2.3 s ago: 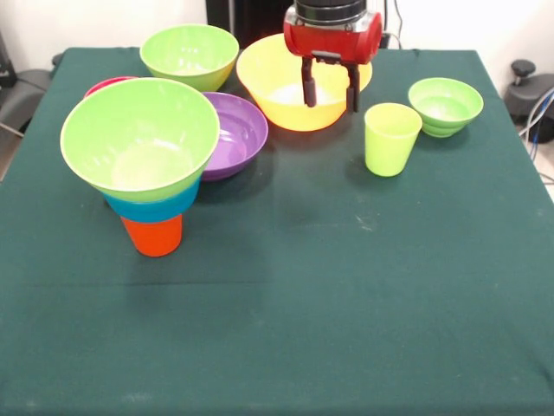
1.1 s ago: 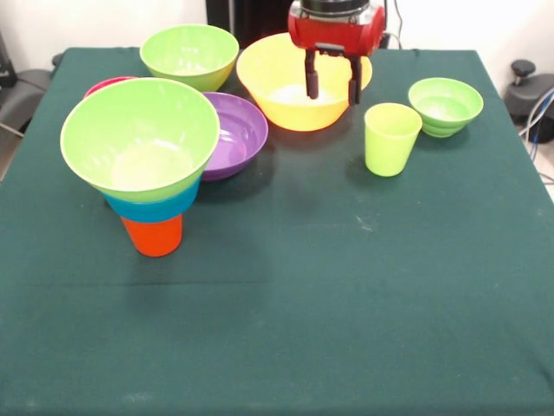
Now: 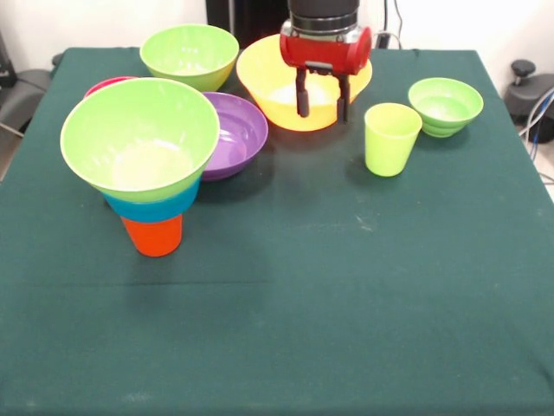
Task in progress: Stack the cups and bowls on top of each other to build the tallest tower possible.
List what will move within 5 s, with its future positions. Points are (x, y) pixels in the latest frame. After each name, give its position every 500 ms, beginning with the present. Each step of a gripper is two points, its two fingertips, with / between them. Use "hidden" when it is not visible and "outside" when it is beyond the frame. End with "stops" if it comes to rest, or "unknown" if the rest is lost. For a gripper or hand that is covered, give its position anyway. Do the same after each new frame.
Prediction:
red gripper with black fingers: (304, 116)/(342, 122) (305, 114)/(342, 120) (305, 102)/(343, 109) (302, 87)/(341, 94) (303, 101)/(339, 108) (290, 107)/(325, 114) (285, 113)/(319, 120) (279, 130)/(314, 139) (275, 146)/(309, 155) (277, 144)/(312, 153) (275, 142)/(311, 151)

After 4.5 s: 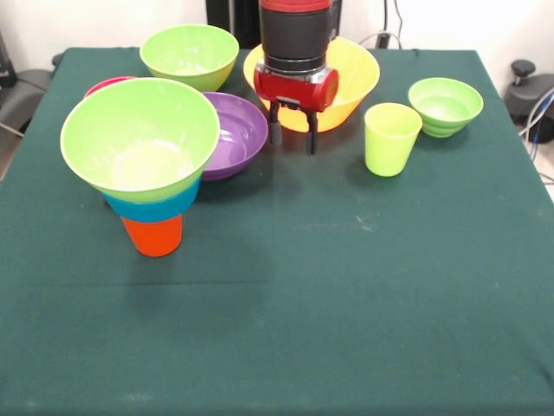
red gripper with black fingers: (277, 144)/(312, 153) (275, 142)/(311, 151) (274, 129)/(310, 138) (287, 112)/(324, 122) (315, 110)/(353, 119) (336, 93)/(374, 102) (339, 83)/(376, 91) (339, 88)/(375, 96) (338, 98)/(373, 106) (334, 101)/(369, 110) (323, 105)/(356, 114)

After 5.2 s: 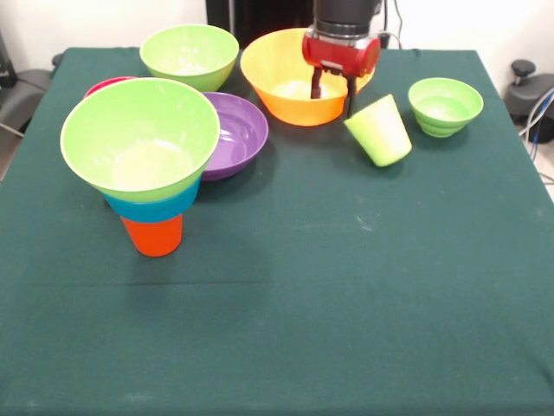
large orange bowl: (307, 76) (293, 74) (289, 74) (288, 75) (284, 77) (280, 75) (280, 75) (283, 80) (287, 86) (290, 88) (283, 85)
light green cup: (380, 131) (374, 121) (373, 119) (373, 119) (373, 119) (373, 119) (373, 119) (373, 119) (374, 119) (378, 118) (383, 116)
red cup: hidden hidden hidden hidden (117, 177) (115, 178) (114, 179) (112, 182) stops
red gripper with black fingers: (316, 107)/(348, 116) (318, 105)/(350, 114) (319, 103)/(351, 112) (320, 102)/(350, 110) (320, 100)/(347, 107) (327, 90)/(338, 93) (327, 83)/(332, 85) (328, 96)/(333, 98) (328, 108)/(333, 110) (328, 107)/(332, 109) (330, 102)/(335, 104)

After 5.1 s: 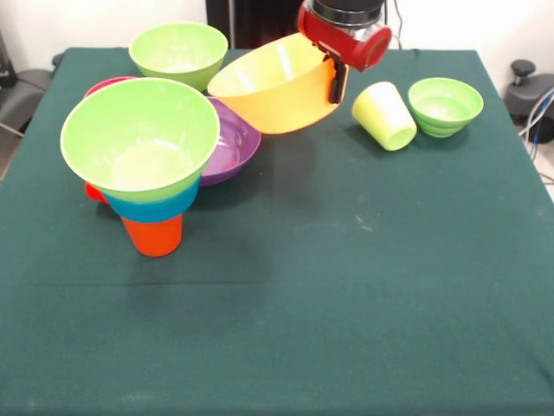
large orange bowl: (281, 84) (287, 60) (299, 36) (278, 22) (220, 0) hidden hidden (95, 19) (99, 37) (103, 56) (104, 60)
red gripper with black fingers: (331, 101)/(336, 103) (335, 81)/(340, 82) (348, 57)/(354, 59) (326, 41)/(331, 43) (255, 15)/(261, 16) (212, 1)/(217, 2) (191, 6)/(197, 8) (141, 37)/(147, 39) (120, 71)/(125, 73) (126, 94)/(132, 96) (130, 98)/(136, 100)

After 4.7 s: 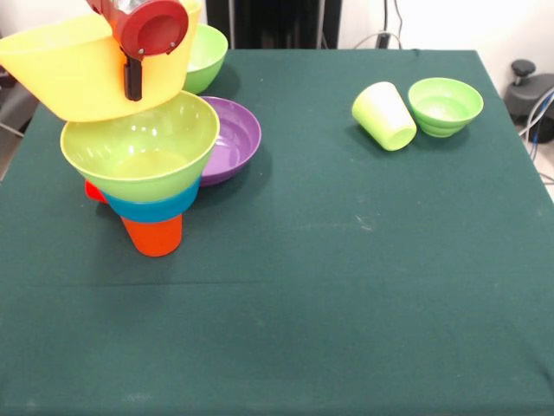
large orange bowl: (104, 60) (104, 60) (106, 61) (121, 56) (121, 56) (119, 68) (123, 112) (124, 113) (116, 55) (113, 10) hidden
red gripper with black fingers: (130, 98)/(136, 100) (131, 98)/(137, 100) (135, 98)/(142, 101) (157, 92)/(164, 94) (163, 91)/(171, 93) (164, 103)/(171, 106) (167, 154)/(175, 156) (167, 156)/(174, 158) (162, 86)/(171, 88) (161, 25)/(170, 28) (158, 12)/(169, 15)

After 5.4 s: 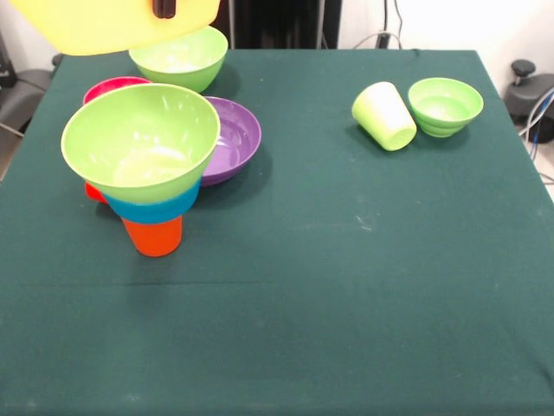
large orange bowl: hidden (112, 5) (111, 21) (114, 32) (121, 42) (120, 53) (120, 70) (118, 88) (119, 103) (123, 104) (120, 113)
red gripper with black fingers: (158, 16)/(168, 18) (158, 34)/(166, 36) (156, 50)/(164, 53) (161, 60)/(169, 62) (169, 68)/(177, 71) (164, 81)/(171, 83) (160, 99)/(168, 101) (157, 120)/(164, 123) (158, 138)/(165, 140) (164, 135)/(171, 138) (163, 147)/(170, 150)

